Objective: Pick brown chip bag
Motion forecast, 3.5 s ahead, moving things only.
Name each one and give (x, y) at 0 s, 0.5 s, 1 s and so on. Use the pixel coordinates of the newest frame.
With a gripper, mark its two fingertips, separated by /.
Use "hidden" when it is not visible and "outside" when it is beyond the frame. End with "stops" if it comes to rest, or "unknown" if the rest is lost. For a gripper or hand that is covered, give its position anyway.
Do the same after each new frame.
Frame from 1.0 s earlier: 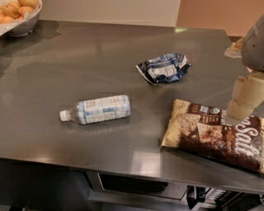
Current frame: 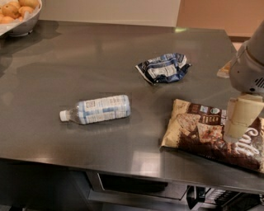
brown chip bag: (221, 135) (221, 135) (221, 135) (220, 134) (221, 128) (223, 118) (224, 102) (221, 84)
robot gripper: (229, 141)/(218, 75) (226, 152)/(214, 90) (222, 156)/(213, 100) (218, 153)/(212, 112) (216, 137)/(214, 113) (217, 121)/(217, 103) (219, 105)/(220, 87) (216, 88)/(218, 70)

